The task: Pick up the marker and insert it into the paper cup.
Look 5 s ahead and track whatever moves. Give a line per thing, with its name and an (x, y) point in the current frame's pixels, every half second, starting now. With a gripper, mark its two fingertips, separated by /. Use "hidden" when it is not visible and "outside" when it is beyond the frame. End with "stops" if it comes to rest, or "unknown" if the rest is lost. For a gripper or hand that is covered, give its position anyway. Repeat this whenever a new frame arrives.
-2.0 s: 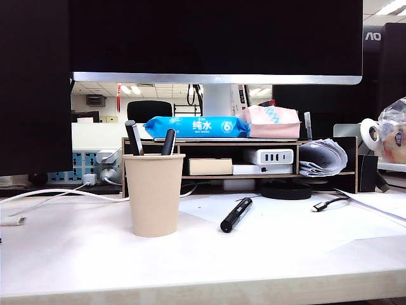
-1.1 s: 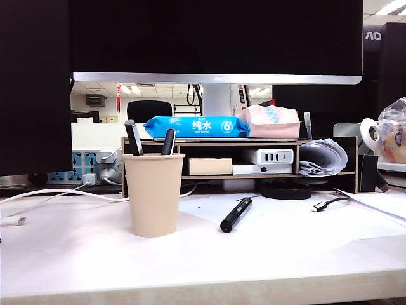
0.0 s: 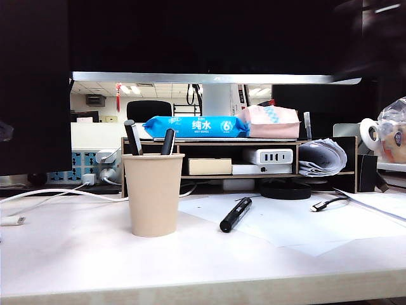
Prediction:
black marker: (237, 214) (237, 214) (237, 214) (237, 214) (237, 214) (237, 214) (237, 214) (237, 214) (237, 214) (252, 213) (250, 206)
robot's right gripper: (351, 79)/(351, 79) (263, 128)/(263, 128) (266, 167)/(266, 167) (262, 175)/(268, 179) (241, 176)/(256, 184) (235, 183)/(256, 192) (236, 198)/(257, 206) (237, 201)/(253, 207) (237, 203)/(253, 208) (240, 203)/(249, 207) (240, 203)/(246, 205)

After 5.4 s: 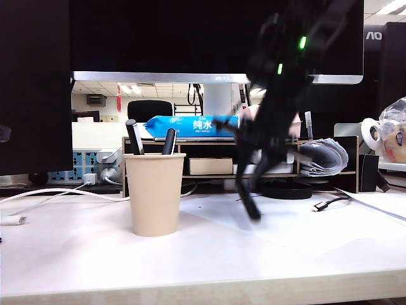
black marker: (248, 199) (250, 130) (248, 78) (220, 52) (177, 84) (167, 112) (169, 134) (168, 155) (168, 155) (167, 160) (168, 164)
robot's right gripper: (237, 188)/(242, 190) (235, 114)/(240, 117) (238, 41)/(243, 44) (208, 6)/(214, 12) (171, 38)/(176, 42) (166, 63)/(171, 67) (164, 86)/(170, 89) (162, 106)/(168, 109) (162, 106)/(167, 108) (154, 104)/(168, 111) (152, 101)/(169, 110)

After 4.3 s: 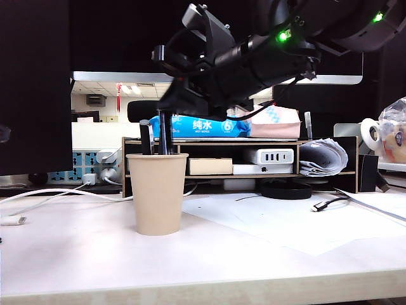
robot's right gripper: (158, 106)/(167, 110) (152, 104)/(168, 111) (166, 57)/(181, 65) (246, 43)/(246, 43) (317, 36)/(317, 36) outside outside outside outside outside outside

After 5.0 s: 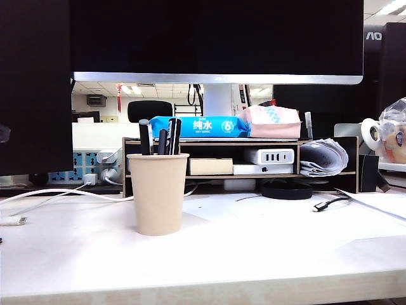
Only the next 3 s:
robot's left gripper: (1, 135)/(1, 135) (1, 135)/(1, 135) (1, 135)/(1, 135) outside outside outside outside

